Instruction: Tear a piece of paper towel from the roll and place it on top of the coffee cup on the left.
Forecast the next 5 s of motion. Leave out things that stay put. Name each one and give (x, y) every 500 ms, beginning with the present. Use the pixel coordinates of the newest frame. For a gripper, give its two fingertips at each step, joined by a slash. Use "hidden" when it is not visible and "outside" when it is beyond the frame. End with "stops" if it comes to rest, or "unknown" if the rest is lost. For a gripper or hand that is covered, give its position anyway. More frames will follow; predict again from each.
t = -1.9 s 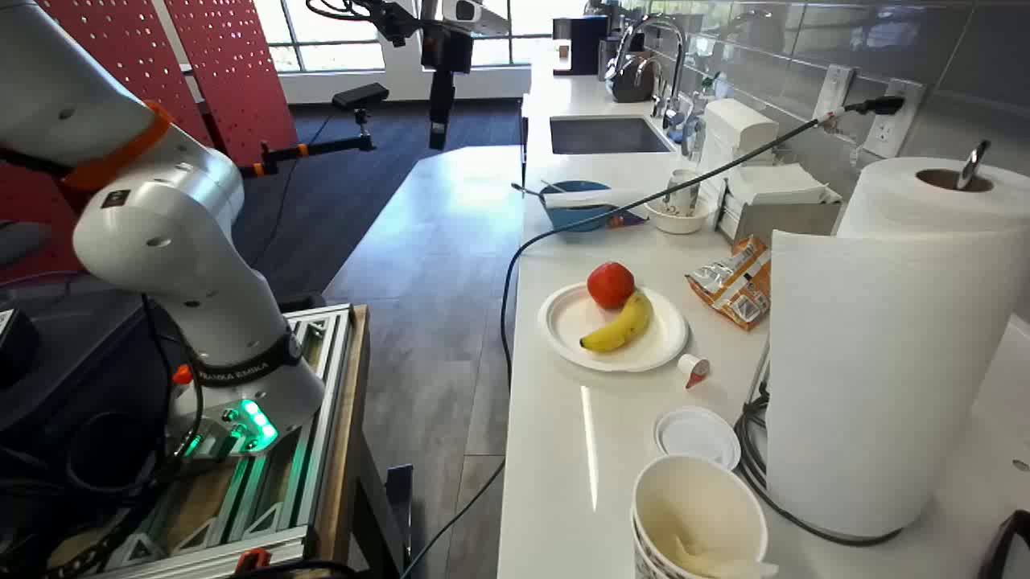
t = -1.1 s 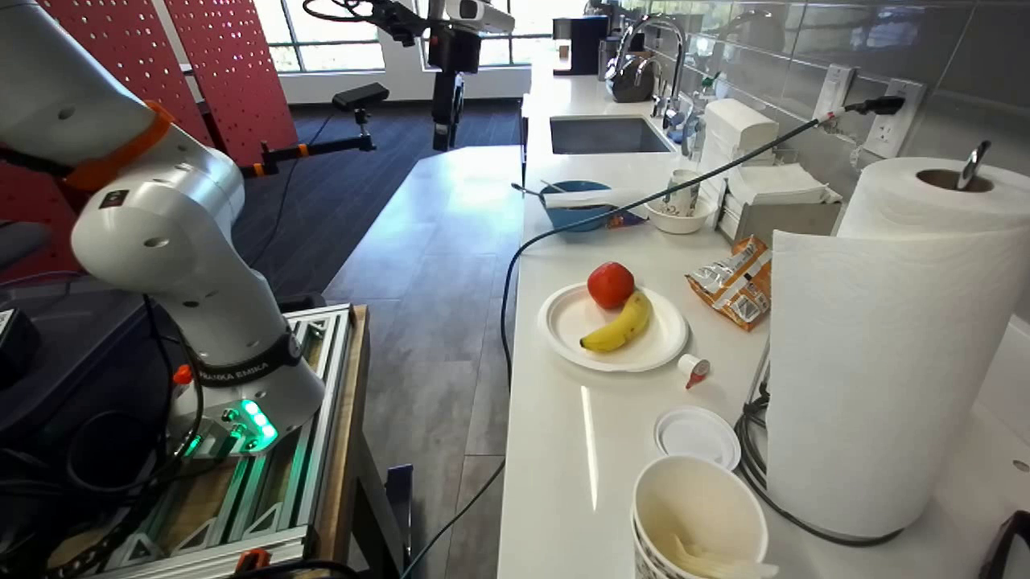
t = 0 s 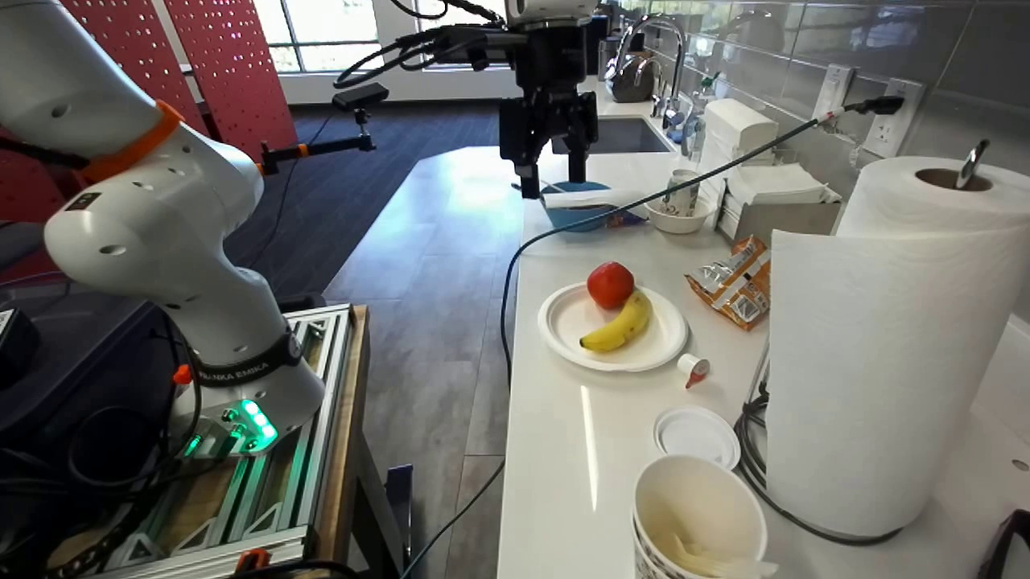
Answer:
paper towel roll on metal holder: (887, 344) (887, 344) (887, 344) (887, 344) (887, 344) (884, 343) (879, 340) (857, 343) (831, 345) (798, 344) (768, 339)
small paper towel scrap: (781, 240) (781, 240) (781, 240) (781, 240) (781, 240) (776, 241) (769, 242) (752, 250) (741, 260) (737, 265) hidden
white plastic lid: (697, 439) (697, 439) (697, 439) (697, 439) (697, 439) (696, 439) (694, 439) (682, 433) (664, 425) (645, 414) (632, 405)
gripper: (533, 199)/(576, 185) (535, 200)/(581, 186) (599, 201)/(660, 181) (671, 215)/(746, 196) (728, 252)/(795, 238) (774, 260)/(792, 255) (774, 243)/(775, 243) (757, 246)/(758, 246) (748, 259)/(749, 259) (741, 265)/(741, 265) (737, 272)/(737, 272)

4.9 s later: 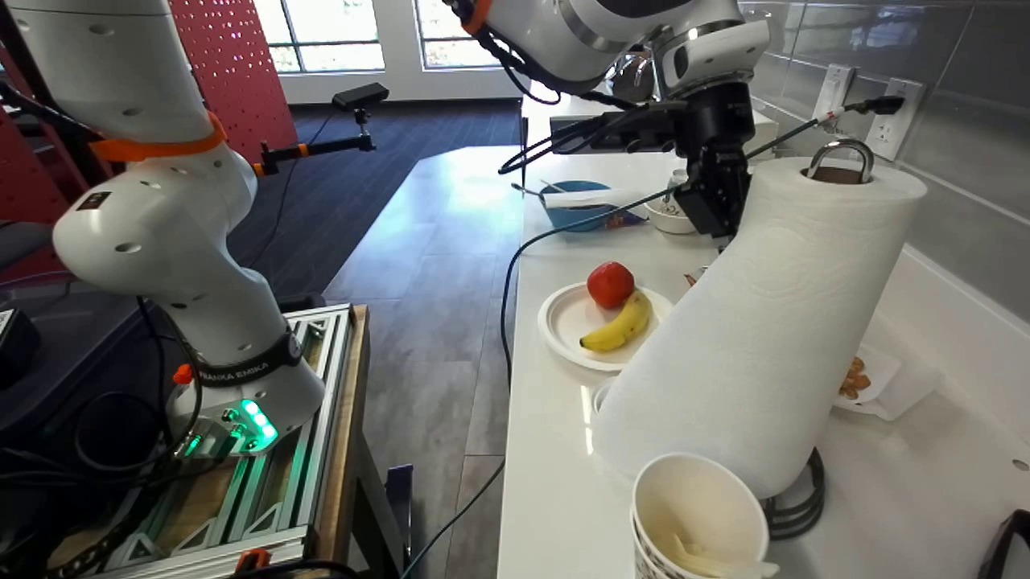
small paper towel scrap: hidden hidden hidden hidden (659, 258) (625, 214) (616, 202) (609, 185) (592, 144) (576, 107) (593, 117)
gripper: (737, 271)/(738, 271) (734, 274)/(734, 274) (716, 293)/(717, 293) (708, 296)/(708, 296) (665, 257)/(666, 257) (624, 201)/(625, 201) (620, 196)/(621, 196) (616, 187)/(617, 187) (596, 131)/(596, 130) (577, 94)/(577, 94) (595, 107)/(595, 107)

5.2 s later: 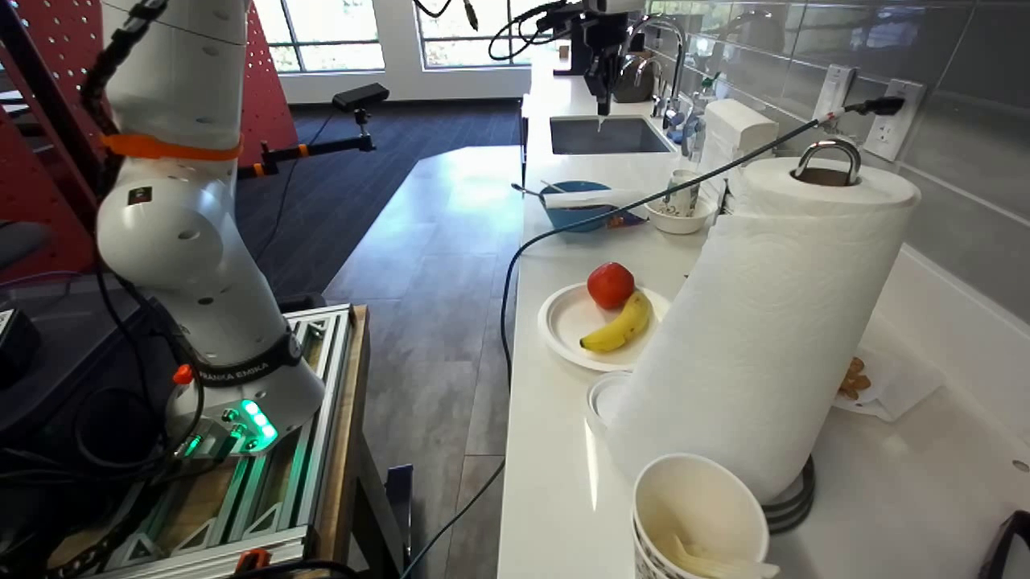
small paper towel scrap: (600, 121) (623, 136) (646, 152) (665, 164) (664, 165) (663, 165) (663, 160) (673, 160) (683, 166) (673, 178) (671, 181)
gripper: (606, 115)/(606, 115) (630, 135)/(631, 135) (653, 150)/(653, 150) (671, 160)/(672, 160) (670, 162)/(682, 154) (665, 158)/(691, 140) (663, 154)/(688, 136) (675, 143)/(700, 123) (689, 162)/(714, 140) (676, 177)/(701, 159) (670, 179)/(696, 163)

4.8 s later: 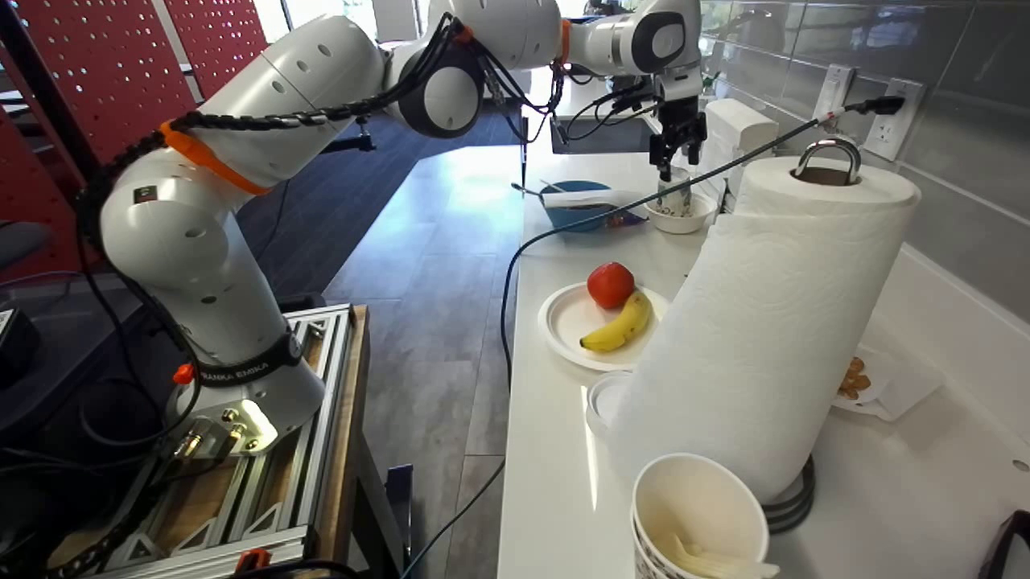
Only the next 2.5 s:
gripper: (669, 181)/(694, 165) (676, 170)/(702, 153) (680, 161)/(707, 143) (675, 145)/(697, 129) (675, 119)/(683, 106) (660, 117)/(655, 110)

